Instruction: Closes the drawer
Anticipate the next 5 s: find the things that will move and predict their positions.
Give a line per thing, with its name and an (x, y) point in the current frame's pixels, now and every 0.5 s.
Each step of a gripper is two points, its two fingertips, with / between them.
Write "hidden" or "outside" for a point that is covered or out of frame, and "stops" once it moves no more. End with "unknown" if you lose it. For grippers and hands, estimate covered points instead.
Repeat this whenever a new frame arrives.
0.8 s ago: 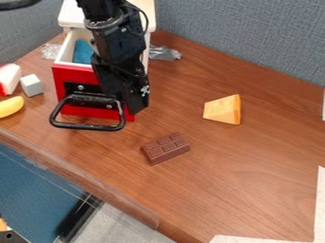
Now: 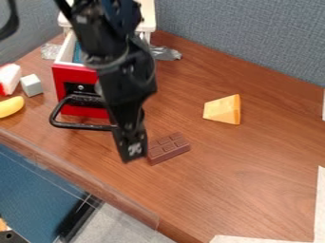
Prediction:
red drawer with black handle: (98, 78) (98, 78) (98, 78) (98, 78) (98, 78) (100, 72) (104, 62) (104, 60) (106, 55) (107, 53) (107, 51)
black robot gripper: (121, 135)/(128, 162) (88, 167)/(95, 198) (59, 159)/(78, 189) (45, 151)/(77, 176) (50, 153)/(86, 172) (63, 148)/(98, 164) (67, 128)/(102, 143) (68, 118)/(103, 132) (66, 109)/(101, 123) (64, 101)/(98, 114) (63, 99)/(96, 114)

